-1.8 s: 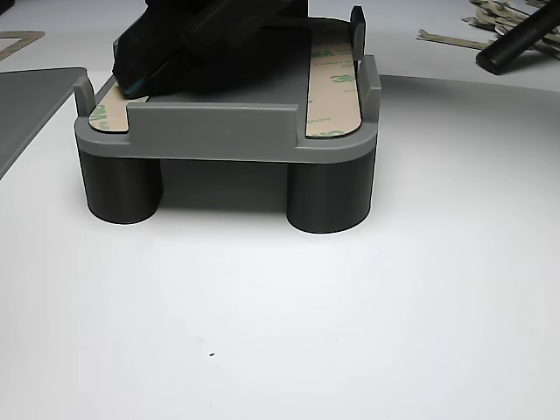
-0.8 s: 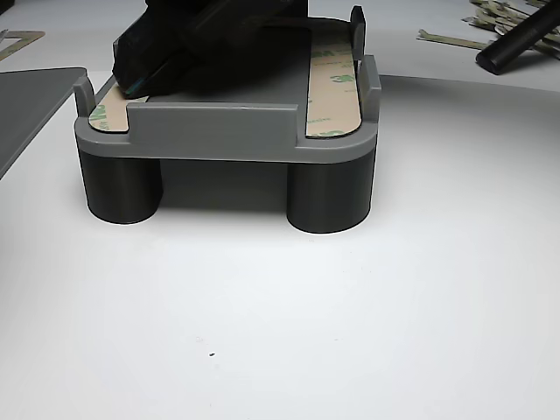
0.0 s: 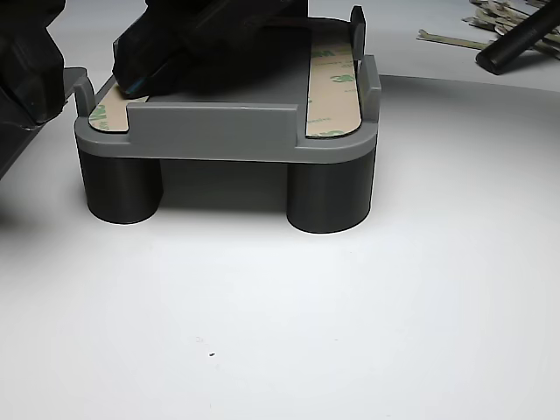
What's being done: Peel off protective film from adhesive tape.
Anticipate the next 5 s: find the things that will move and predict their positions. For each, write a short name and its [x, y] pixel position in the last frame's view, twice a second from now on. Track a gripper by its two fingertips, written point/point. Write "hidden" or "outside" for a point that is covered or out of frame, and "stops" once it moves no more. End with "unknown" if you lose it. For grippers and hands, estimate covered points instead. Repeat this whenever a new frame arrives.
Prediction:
left gripper: [31, 129]/[41, 123] [50, 137]/[61, 133] [62, 144]/[72, 139] [72, 149]/[82, 145] [74, 155]/[84, 151] [75, 159]/[85, 155] [76, 157]/[87, 153] stops

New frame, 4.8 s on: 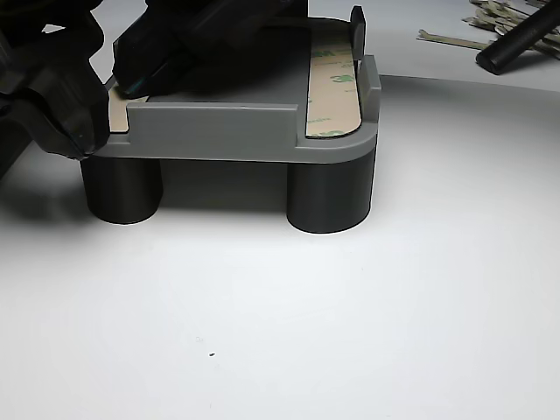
left gripper: [80, 158]/[90, 154] [80, 157]/[90, 152] [80, 155]/[91, 151] [81, 153]/[92, 149] [85, 151]/[95, 146] [87, 148]/[97, 144] [84, 147]/[95, 143] [82, 146]/[92, 141] [75, 151]/[86, 147] [68, 159]/[78, 154] [67, 160]/[78, 156]

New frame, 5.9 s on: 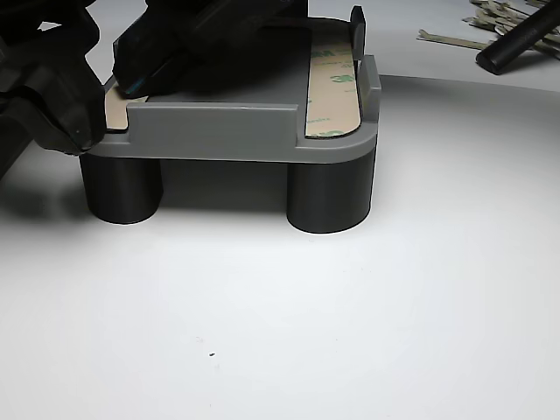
left gripper: [75, 154]/[86, 150] [76, 152]/[87, 147] [77, 151]/[87, 147] [76, 154]/[87, 150] [79, 151]/[89, 147] [80, 149]/[91, 144] [79, 148]/[90, 144] [79, 148]/[89, 144] [77, 147]/[88, 143] [74, 144]/[85, 140] [81, 139]/[92, 135]

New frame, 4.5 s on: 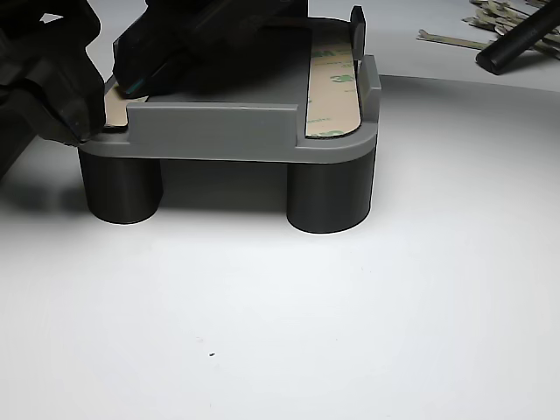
left gripper: [74, 144]/[85, 140] [81, 139]/[92, 135] [89, 134]/[100, 129] [87, 133]/[97, 128] [81, 132]/[92, 128] [83, 128]/[93, 124] [85, 126]/[95, 122] [84, 126]/[95, 122] [81, 129]/[91, 125] stops

